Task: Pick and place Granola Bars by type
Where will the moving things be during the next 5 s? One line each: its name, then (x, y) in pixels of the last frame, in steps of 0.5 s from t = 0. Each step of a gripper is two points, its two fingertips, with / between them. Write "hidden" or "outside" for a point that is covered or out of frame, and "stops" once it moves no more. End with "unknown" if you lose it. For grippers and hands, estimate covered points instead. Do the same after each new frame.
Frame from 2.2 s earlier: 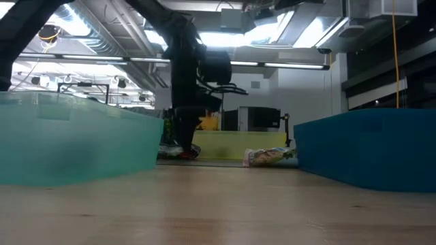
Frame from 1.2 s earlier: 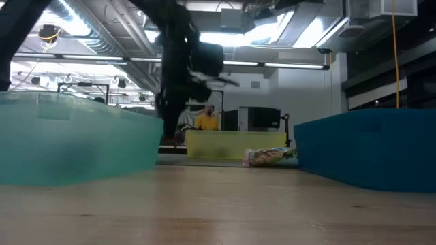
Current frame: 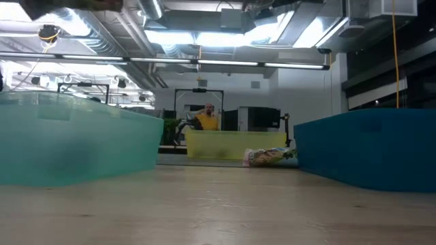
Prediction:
brown and green granola bar: (69, 3) (56, 44) hidden hidden hidden hidden hidden hidden hidden hidden hidden
robot's left gripper: (100, 4)/(100, 3) (90, 42)/(89, 41) (57, 110)/(57, 110) (49, 122)/(49, 121) (52, 109)/(50, 105) (136, 40)/(143, 30) (133, 62)/(143, 61) (107, 106)/(119, 107) (102, 123)/(119, 123) (95, 141)/(113, 144) (93, 142)/(110, 147)
robot's right gripper: (278, 3)/(273, 7) (278, 3)/(273, 7) (278, 3)/(273, 8) (278, 3)/(273, 7) (279, 4)/(274, 8) (274, 4)/(272, 5) outside outside (270, 3)/(272, 4) (272, 8)/(275, 8) (273, 8)/(275, 7)

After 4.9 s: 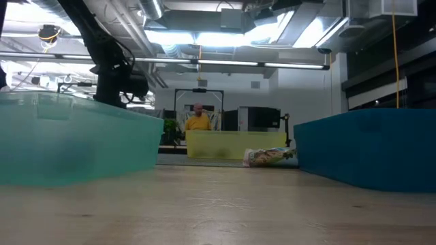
blue and silver granola bar: hidden hidden hidden hidden (151, 93) (174, 23) (193, 8) hidden hidden hidden hidden
robot's left gripper: (93, 142)/(110, 147) (94, 145)/(105, 147) (97, 148)/(103, 150) (107, 149)/(107, 149) (150, 94)/(150, 94) (172, 24)/(172, 24) (190, 6)/(190, 6) outside outside outside outside
robot's right gripper: (273, 8)/(275, 7) (273, 9)/(275, 7) (273, 9)/(275, 7) (274, 11)/(276, 9) (275, 13)/(276, 11) (275, 12)/(276, 11) (275, 8)/(274, 9) outside/(251, 0) outside outside outside

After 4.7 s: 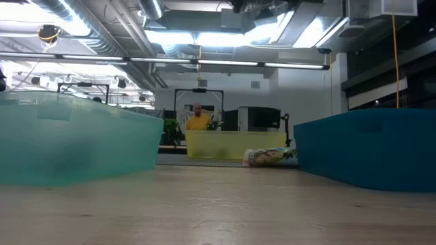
blue and silver granola bar: hidden hidden hidden hidden hidden hidden hidden hidden (407, 68) (416, 103) hidden
robot's right gripper: outside outside outside outside outside outside outside outside/(333, 6) (359, 66)/(357, 71) (400, 131)/(398, 134) (380, 126)/(378, 133)

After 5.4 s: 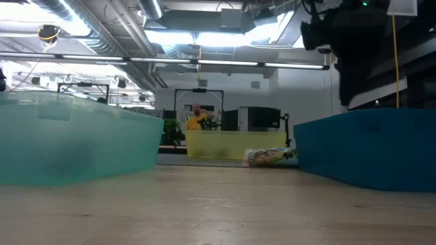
tan, green and red granola bar: (270, 157) (270, 157) (270, 157) (270, 157) (270, 157) (270, 148) (270, 125) (269, 101) hidden hidden hidden
robot's left gripper: outside outside (204, 50)/(203, 45) (229, 105)/(228, 103) (244, 138)/(241, 137) (260, 154)/(260, 156) (257, 164)/(257, 164) (249, 106)/(249, 106) (223, 13)/(223, 12) outside outside
robot's right gripper: (343, 102)/(345, 107) (317, 80)/(323, 86) (309, 45)/(313, 54) (314, 27)/(316, 38) (317, 26)/(316, 36) (318, 25)/(317, 36) (319, 25)/(316, 36) (318, 27)/(316, 36) (316, 27)/(315, 36) (301, 11)/(300, 21) (297, 19)/(298, 28)

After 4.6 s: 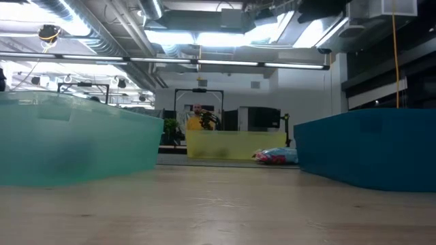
tan, green and red granola bar: hidden hidden (133, 34) (107, 67) (96, 103) hidden hidden hidden hidden hidden hidden
robot's left gripper: outside outside (109, 27)/(108, 25) (87, 56)/(86, 55) (71, 96)/(70, 95) (57, 121)/(56, 120) (53, 118)/(45, 112) (140, 41)/(137, 31) (214, 51)/(215, 43) (253, 95)/(255, 91) (265, 131)/(269, 129)
robot's right gripper: (300, 13)/(299, 23) (298, 19)/(297, 28) (296, 24)/(295, 32) (295, 28)/(294, 35) stops

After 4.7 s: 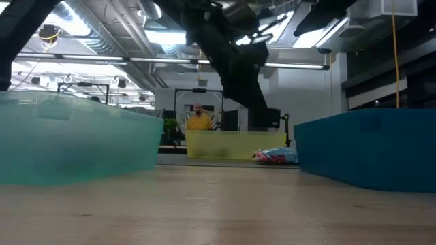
light blue and pink granola bar: (278, 156) (278, 156) (278, 156) (278, 156) (276, 112) (275, 67) (225, 24) (166, 8) (82, 34) (24, 75) hidden
robot's left gripper: (260, 111)/(264, 107) (269, 138)/(275, 136) (275, 151)/(281, 150) (272, 159)/(279, 160) (275, 123)/(275, 123) (264, 70)/(264, 70) (204, 33)/(204, 32) (157, 3)/(157, 1) (63, 21)/(63, 20) outside outside
robot's right gripper: (298, 30)/(295, 36) (298, 29)/(294, 35) (298, 29)/(294, 35) (299, 29)/(295, 35) (299, 29)/(294, 35) (299, 29)/(294, 35) (296, 26)/(292, 32) (286, 20)/(286, 26) (282, 13)/(282, 18) stops

